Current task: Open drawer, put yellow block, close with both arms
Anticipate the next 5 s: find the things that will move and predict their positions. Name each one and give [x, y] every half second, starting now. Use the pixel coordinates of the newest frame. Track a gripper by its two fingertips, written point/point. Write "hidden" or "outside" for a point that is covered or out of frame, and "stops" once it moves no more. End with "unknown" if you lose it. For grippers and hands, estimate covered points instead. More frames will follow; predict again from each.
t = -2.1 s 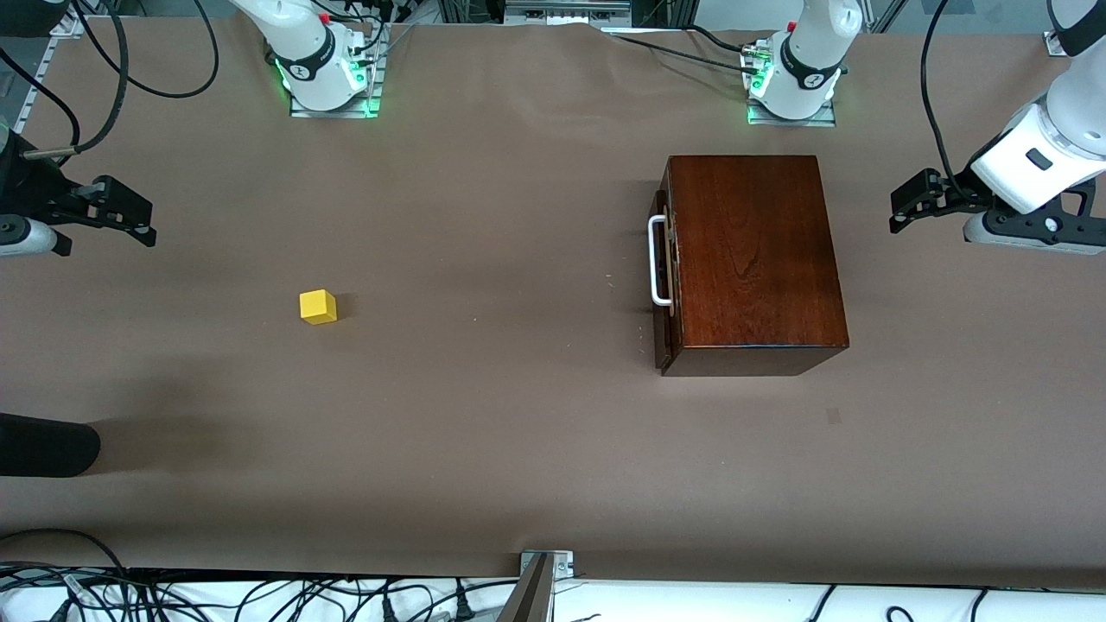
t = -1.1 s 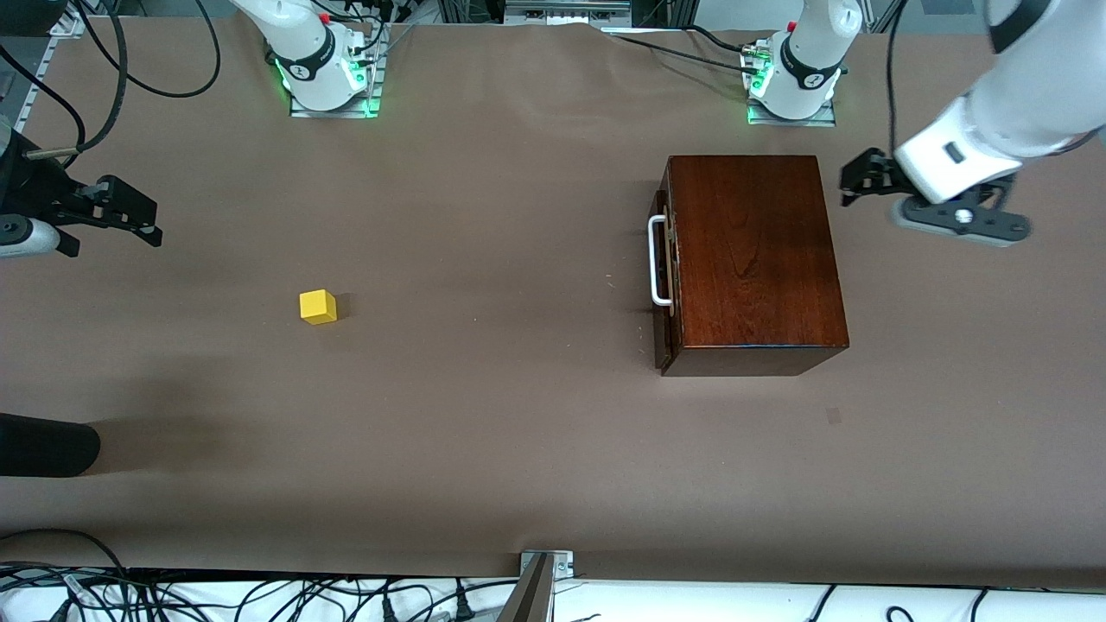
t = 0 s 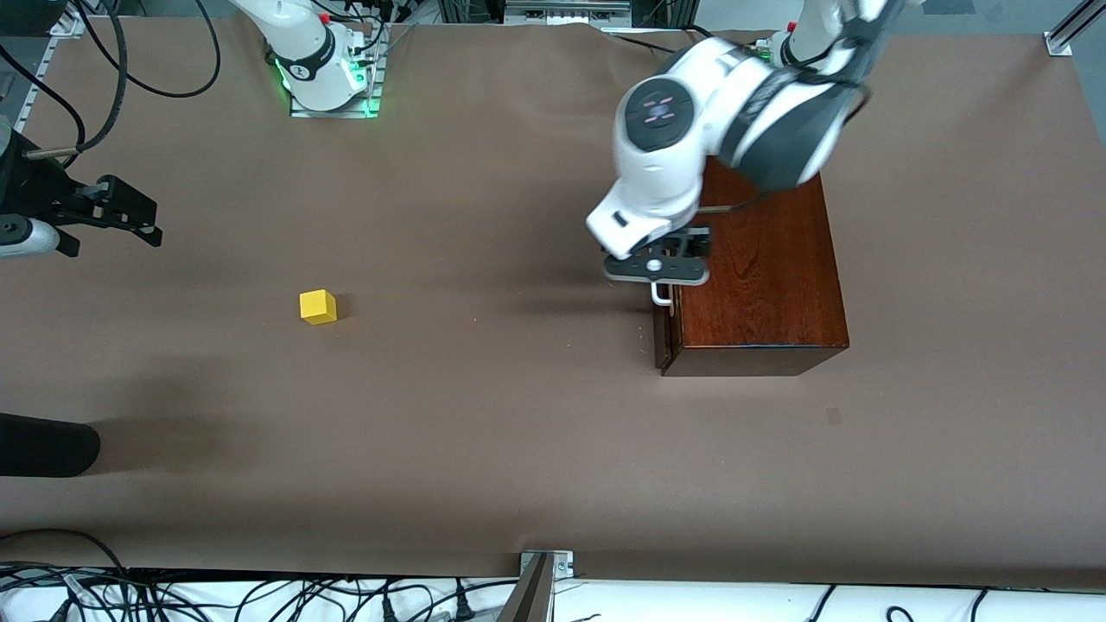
wooden drawer with white handle: [729, 263] [729, 263] [729, 263] [726, 263] [708, 263] [693, 263] [683, 263] [674, 263] stops
robot's left gripper: [629, 252]/[686, 255] [608, 250]/[659, 249] [610, 251]/[658, 249] [607, 257]/[654, 256] [590, 257]/[636, 257] [566, 265]/[613, 264] [551, 266]/[598, 266] [544, 270]/[592, 268] [550, 263]/[604, 259] [640, 263]/[702, 262] [772, 271]/[841, 282]
robot's right gripper: [80, 250]/[156, 241] [80, 250]/[156, 241] [80, 250]/[156, 241] [80, 250]/[156, 241] [114, 281]/[185, 272] [179, 312]/[238, 303] [229, 332]/[282, 322] [275, 329]/[322, 319] [296, 314]/[339, 304] [309, 312]/[334, 305] [295, 317]/[322, 309]

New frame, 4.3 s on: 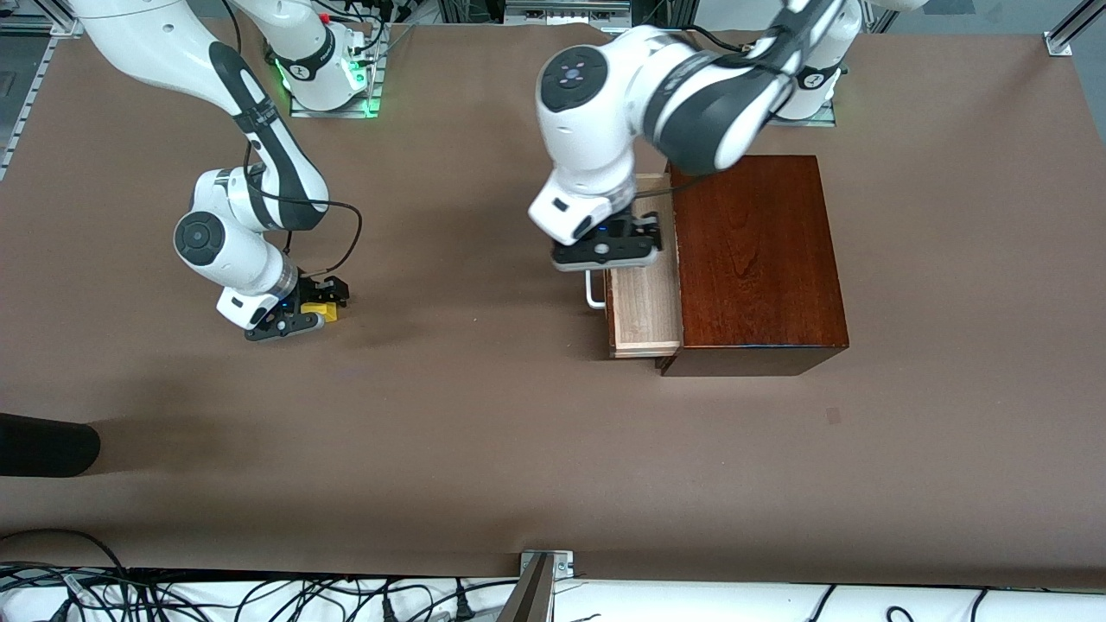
yellow block: [318, 306] [314, 312] [335, 297] [448, 251] [574, 205] [630, 181] [633, 197] [629, 215] [628, 225] stops
robot's left gripper: [587, 259]/[644, 255] [707, 267]/[773, 271] [835, 263]/[904, 277] [884, 237]/[954, 251] [891, 237]/[961, 251] [893, 236]/[962, 250] [891, 233]/[960, 248] stops
robot's right gripper: [301, 312]/[340, 303] [302, 318]/[328, 311] [312, 316]/[341, 302] [446, 262]/[470, 238] [571, 218]/[582, 191] [633, 193]/[636, 167] [638, 211]/[636, 186] [632, 229]/[629, 204] [630, 245]/[627, 221] [625, 256]/[621, 218] [627, 235]/[625, 189]

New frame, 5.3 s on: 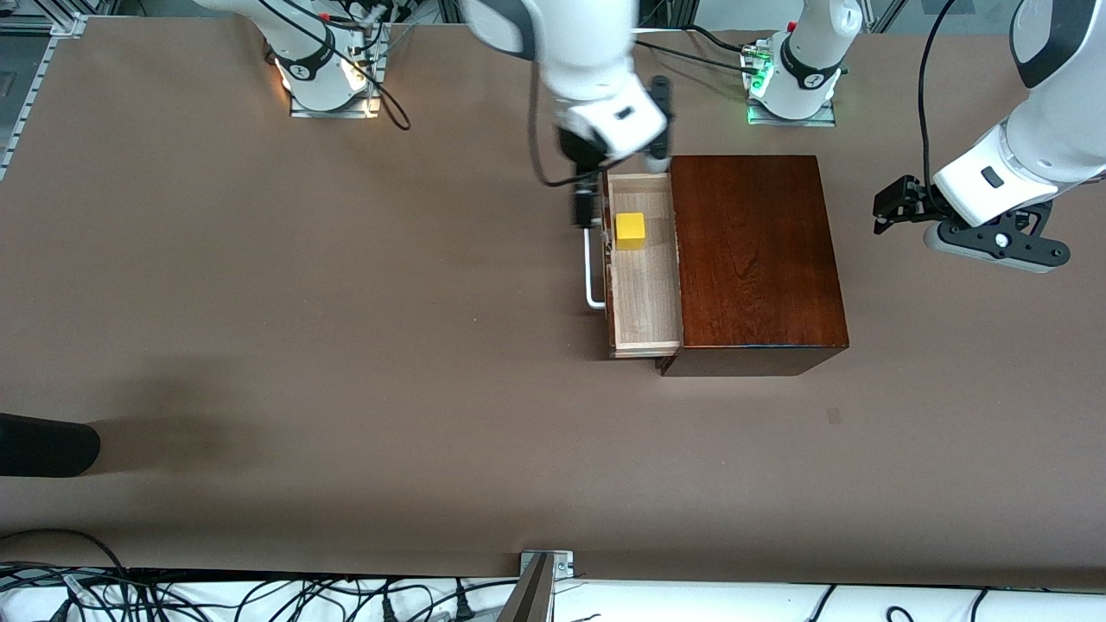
wooden drawer with white handle: [667, 263] [667, 263] [667, 263] [667, 263] [667, 263] [667, 263] [674, 263] [697, 263] [712, 263] [728, 263] [729, 263]
robot's left gripper: [884, 224]/[952, 240] [867, 208]/[932, 233] [761, 142]/[803, 188] [643, 152]/[667, 205] [557, 208]/[571, 258] [566, 227]/[569, 275] [585, 222]/[588, 270] [620, 221]/[623, 269] [639, 223]/[644, 271] [644, 222]/[649, 272] [699, 209]/[710, 267]
robot's right gripper: [583, 226]/[589, 175] [380, 257]/[422, 199] [200, 221]/[269, 179] [148, 194]/[221, 171] [110, 205]/[182, 189] [93, 208]/[165, 194] [88, 211]/[161, 198] [91, 225]/[163, 213] stops

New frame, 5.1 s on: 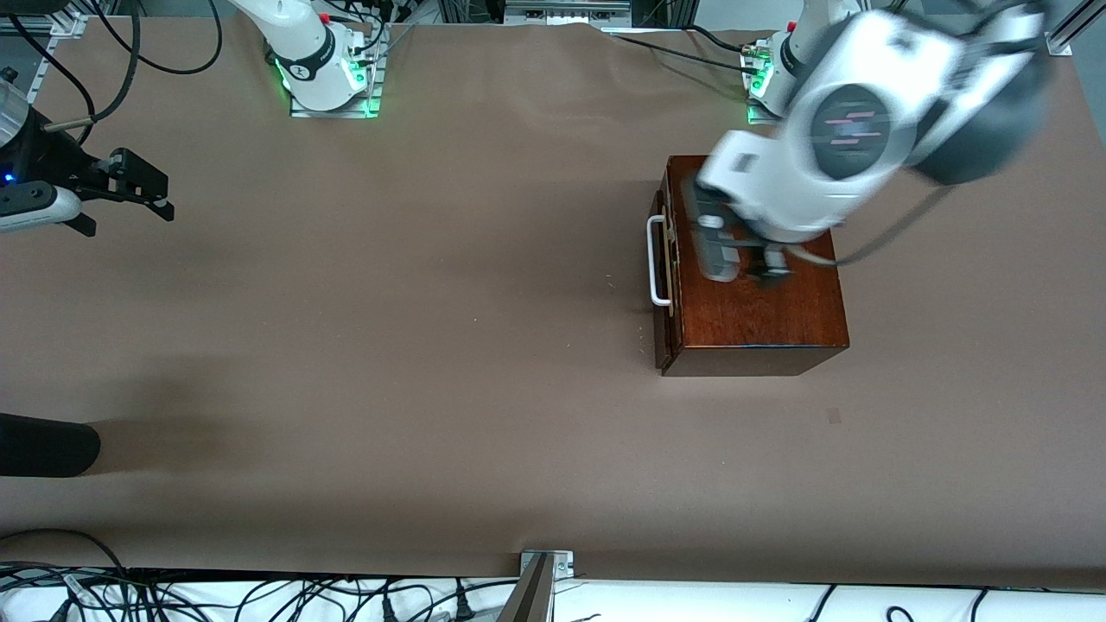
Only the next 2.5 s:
robot's left gripper: [746, 212]/[762, 272] [873, 239]/[908, 300] [910, 236]/[978, 275] [926, 236]/[1001, 248] [918, 229]/[989, 236] [915, 227]/[987, 235]
robot's right gripper: [96, 230]/[169, 216] [98, 229]/[170, 215] [106, 227]/[178, 212] [107, 227]/[179, 212] [126, 219]/[197, 204] [113, 218]/[184, 205]

